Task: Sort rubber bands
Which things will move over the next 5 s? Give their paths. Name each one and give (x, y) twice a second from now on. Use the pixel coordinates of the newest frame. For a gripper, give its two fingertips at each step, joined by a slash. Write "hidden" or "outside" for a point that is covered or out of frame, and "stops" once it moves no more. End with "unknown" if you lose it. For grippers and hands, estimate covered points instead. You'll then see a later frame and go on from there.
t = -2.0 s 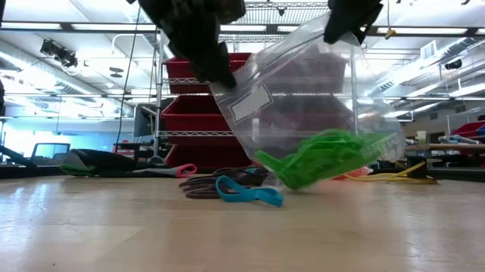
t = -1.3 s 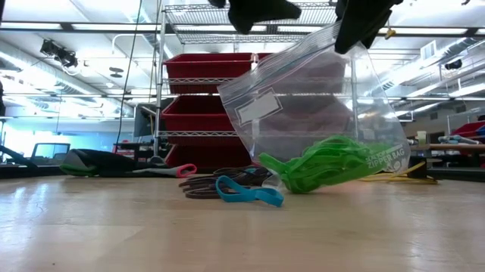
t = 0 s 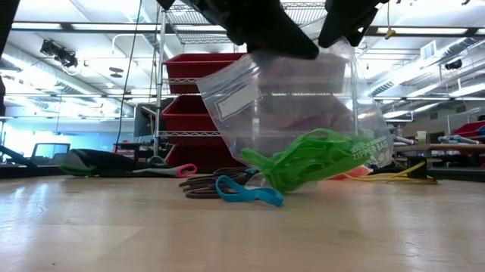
zipper bag of green rubber bands: (300, 113) (260, 130) (258, 130) (270, 119) (261, 121) (261, 120) (261, 121) (261, 123) (261, 124) stops
robot's left gripper: (317, 54)/(317, 52) (281, 95)/(281, 95) (276, 92)/(276, 92) (290, 70)/(290, 70) (282, 74)/(282, 74) (282, 75)/(282, 75) (279, 78)/(279, 78) (280, 76)/(280, 76) (266, 89)/(264, 87) (252, 100)/(249, 98) (237, 109)/(237, 109)
robot's right gripper: (323, 43)/(323, 43) (336, 56)/(336, 56) (325, 39)/(323, 45) (314, 40)/(313, 55) (300, 81)/(300, 87) (294, 74)/(294, 79) (281, 62)/(281, 63) (285, 63)/(285, 63) stops

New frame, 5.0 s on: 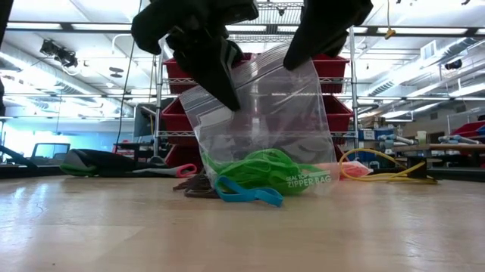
zipper bag of green rubber bands: (264, 127) (264, 128) (266, 128) (268, 129) (266, 130) (264, 114) (268, 99) (290, 111) (295, 124) (307, 149) (313, 153)
robot's left gripper: (237, 109)/(237, 109) (222, 119)/(217, 120) (213, 122)/(213, 122) (202, 118)/(199, 118) (200, 112)/(199, 112) (178, 92)/(177, 91) (146, 9)/(144, 6) (123, 72)/(120, 70) (138, 102)/(135, 99) (147, 90)/(145, 87) (151, 90)/(150, 87)
robot's right gripper: (288, 65)/(288, 65) (291, 68)/(291, 68) (292, 68)/(292, 68) (297, 71)/(297, 71) (296, 71)/(296, 71) (292, 77)/(292, 77) (288, 41)/(288, 41) (299, 70)/(299, 70) (294, 83)/(294, 83) (330, 138)/(330, 138) (342, 142)/(342, 142)

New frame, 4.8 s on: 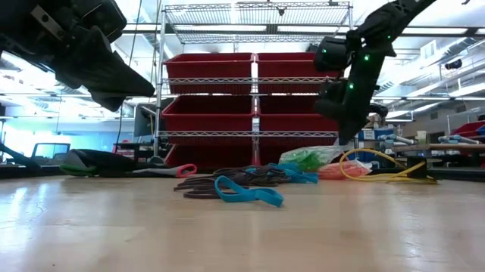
empty clear zipper bag: hidden hidden hidden hidden hidden hidden (447, 76) (414, 187) (405, 215) stops
robot's left gripper: (151, 91)/(149, 88) (152, 90)/(150, 87) (152, 89)/(150, 87) (152, 90)/(150, 87) (152, 89)/(150, 86) (154, 91)/(153, 88) (154, 91)/(153, 88) (170, 57)/(169, 53) (176, 34)/(174, 29) (176, 34)/(174, 30) (174, 42)/(173, 37)
robot's right gripper: (342, 146)/(342, 146) (339, 122)/(340, 122) (342, 98)/(348, 101) (437, 52)/(432, 69) outside outside outside (353, 16)/(353, 16) (357, 23)/(357, 23) (393, 72)/(378, 91) (425, 223)/(384, 214)

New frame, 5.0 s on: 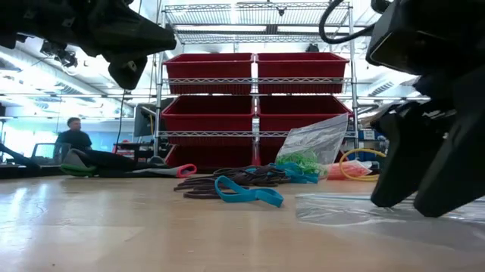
empty clear zipper bag: (405, 215) (383, 212) (326, 113) (276, 86) (256, 72) (255, 68) (248, 76) (241, 83) (242, 104) (241, 94) (237, 90)
robot's left gripper: (174, 42)/(173, 37) (174, 43)/(172, 38) (175, 33)/(173, 27) (186, 30)/(184, 21) (209, 61)/(205, 27) (210, 52)/(204, 16) (211, 39)/(209, 29) (214, 28)/(214, 27) (206, 33)/(206, 33) (208, 12)/(208, 12) (205, 12)/(205, 12)
robot's right gripper: (425, 223)/(384, 214) (389, 213)/(388, 213) (291, 58)/(291, 58) (249, 34)/(249, 34) (242, 33)/(242, 33) (243, 36)/(243, 36) (234, 33)/(234, 33) (235, 39)/(236, 39) (244, 24)/(248, 26) outside/(255, 5) (259, 25)/(259, 36)

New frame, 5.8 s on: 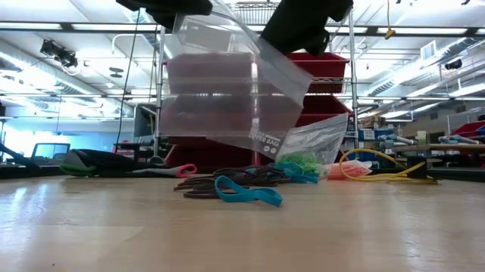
empty clear zipper bag: (230, 82) (230, 89) (231, 93) (228, 87) (226, 80) (188, 63) (174, 68) (185, 81) (192, 87) (200, 91) (207, 92)
robot's left gripper: (209, 6)/(209, 5) (200, 16)/(200, 16) (199, 17)/(199, 17) (202, 7)/(202, 6) outside outside outside outside (185, 1)/(185, 1) outside (190, 2)/(190, 2)
robot's right gripper: (261, 46)/(262, 57) (247, 27)/(249, 40) outside/(239, 21) (246, 13)/(248, 33) (262, 39)/(264, 54) (261, 48)/(264, 59) (241, 26)/(246, 42) (250, 9)/(251, 31) outside/(251, 25) (257, 54)/(260, 68) (267, 73)/(268, 86)

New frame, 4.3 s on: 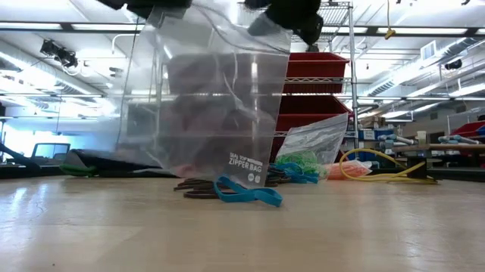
empty clear zipper bag: (197, 91) (205, 91) (209, 93) (215, 95) (221, 97) (211, 94) (203, 102) (215, 104) (227, 100) (233, 88) (231, 76)
robot's left gripper: outside outside (191, 8)/(191, 8) (198, 10)/(196, 9) (216, 12)/(209, 4) outside (252, 44)/(242, 41) (242, 68)/(231, 67) (232, 69)/(231, 69) (236, 51)/(236, 51) (235, 52)/(235, 52)
robot's right gripper: (247, 13)/(249, 34) (260, 71)/(263, 84) (276, 84)/(277, 92) (269, 77)/(269, 77) (276, 80)/(276, 80) (267, 77)/(267, 77) (250, 72)/(250, 72) (239, 58)/(239, 58) (258, 56)/(258, 56) (254, 42)/(254, 42) (250, 38)/(250, 38)

